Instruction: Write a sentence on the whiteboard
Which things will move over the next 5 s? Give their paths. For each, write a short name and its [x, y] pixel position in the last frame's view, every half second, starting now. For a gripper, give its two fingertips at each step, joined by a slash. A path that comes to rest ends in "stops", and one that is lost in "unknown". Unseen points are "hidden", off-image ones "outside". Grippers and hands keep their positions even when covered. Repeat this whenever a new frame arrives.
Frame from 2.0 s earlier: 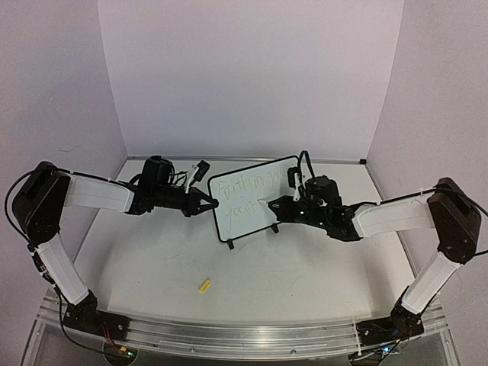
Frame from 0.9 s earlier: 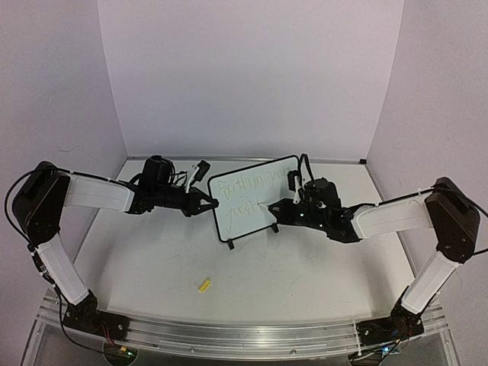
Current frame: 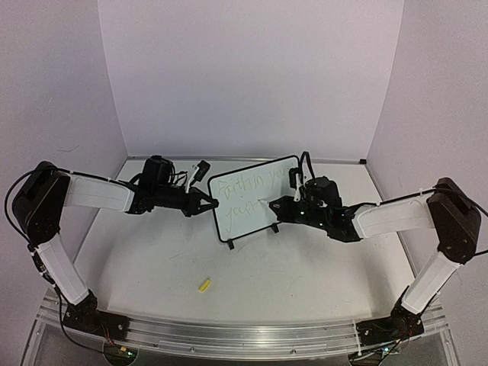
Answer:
white marker: [275, 206] [278, 207] [280, 209] [282, 211] [286, 209] [287, 207] [286, 206] [287, 204] [287, 201] [287, 200] [286, 205]
right gripper: [268, 206]/[269, 203] [271, 207]/[272, 204] [273, 209]/[274, 206] [274, 211]/[275, 208] [279, 209]/[280, 206] [280, 207]/[281, 204] [280, 206]/[280, 203] [281, 204]/[281, 201] [280, 201]/[281, 198] [280, 200]/[280, 197] [279, 205]/[280, 202]

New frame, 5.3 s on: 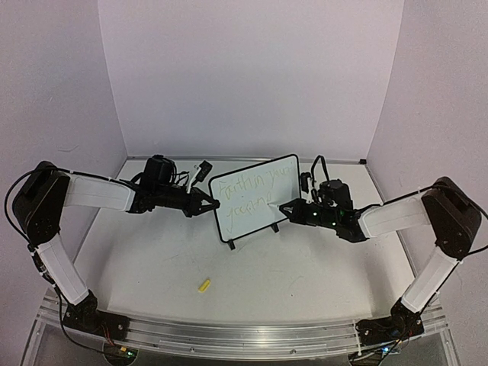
white marker: [286, 209] [289, 209] [291, 205] [291, 199] [290, 202] [293, 201] [295, 198] [293, 197] [294, 205] [294, 212] [298, 207]
right gripper: [278, 209]/[279, 206] [282, 209]/[283, 206] [284, 205]/[284, 202] [284, 198]/[284, 195] [283, 201]/[284, 198] [287, 201]/[287, 198] [288, 197]/[289, 194] [287, 197]/[287, 194] [287, 205]/[288, 202] [287, 212]/[288, 209] [291, 207]/[292, 204]

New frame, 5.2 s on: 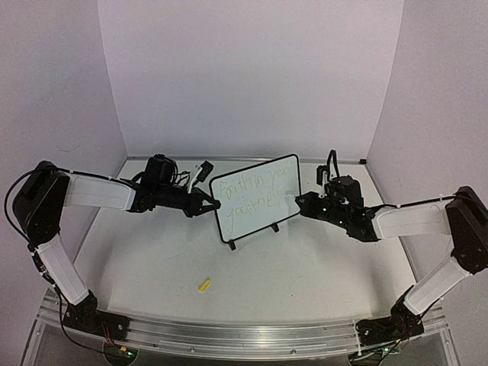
white marker: [301, 201] [298, 203] [297, 204] [309, 195] [317, 191] [327, 192] [326, 208] [320, 222] [320, 226] [322, 228] [321, 230]
left gripper: [220, 207]/[220, 203] [220, 207]/[220, 203] [220, 207]/[220, 203] [222, 208]/[221, 204] [220, 209]/[219, 206] [196, 193]/[195, 190] [198, 234]/[197, 229] [204, 276]/[206, 269] [201, 291]/[208, 282] [202, 303]/[210, 289] [202, 303]/[208, 291]
right gripper: [294, 201]/[295, 197] [291, 202]/[292, 199] [291, 203]/[291, 200] [302, 194]/[303, 191] [310, 190]/[312, 187] [320, 190]/[321, 187] [319, 207]/[320, 204] [313, 222]/[314, 219] [312, 227]/[313, 224] [314, 228]/[315, 225] [313, 231]/[314, 228]

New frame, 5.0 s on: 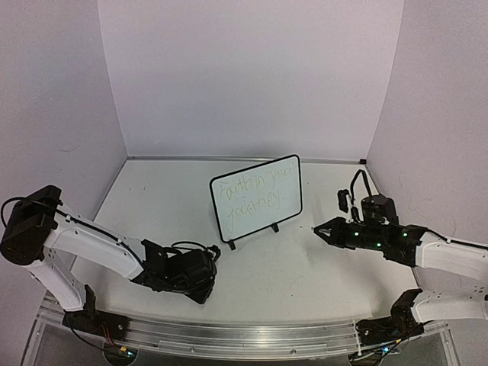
white marker: [321, 230] [313, 232] [287, 247] [270, 253] [264, 255] [262, 255] [261, 256] [259, 256] stops
yellow marker cap: hidden [209, 275] [223, 277] [231, 271] [232, 270] [233, 270] [233, 270] [234, 269] [238, 266] stops
left gripper: [202, 303]/[208, 291] [208, 278]/[211, 271] [223, 280]/[223, 276] [229, 275]/[230, 270] [230, 274]/[231, 269] [230, 274]/[231, 269] [230, 274]/[231, 269] [232, 272]/[232, 268] [236, 267]/[237, 262] [238, 264]/[236, 252] [237, 266]/[233, 250]
right gripper: [313, 231]/[314, 228] [306, 233]/[307, 230] [285, 249]/[285, 245] [270, 256]/[269, 252] [266, 256]/[264, 252] [263, 257]/[262, 253] [262, 258]/[261, 254] [260, 259]/[259, 255] [258, 258]/[256, 253] stops

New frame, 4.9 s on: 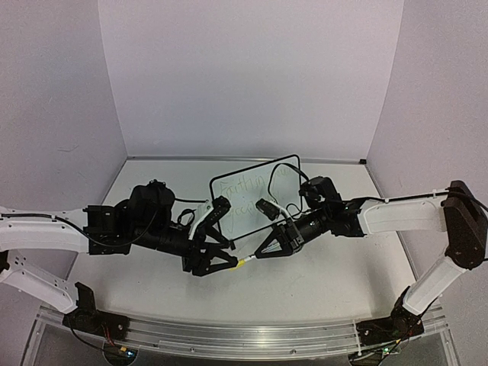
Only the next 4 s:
white marker: [256, 255] [258, 251] [258, 252] [259, 257] [259, 262] [263, 262] [276, 254] [289, 246] [298, 241]
yellow marker cap: [237, 265] [237, 260] [238, 262] [241, 267] [242, 272] [246, 272] [260, 261] [274, 251] [283, 244]
left gripper: [237, 263]/[232, 246] [236, 275]/[236, 268] [236, 274]/[236, 269] [238, 281]/[239, 275] [238, 286]/[239, 281] [231, 282]/[233, 278] [211, 262]/[212, 257] [190, 241]/[191, 237] [177, 227]/[178, 223]
right gripper: [256, 258]/[255, 253] [257, 254]/[255, 249] [258, 255]/[256, 250] [259, 260]/[257, 256] [258, 265]/[256, 260] [266, 263]/[262, 259] [292, 250]/[280, 245] [317, 236]/[299, 231] [334, 227]/[311, 222]

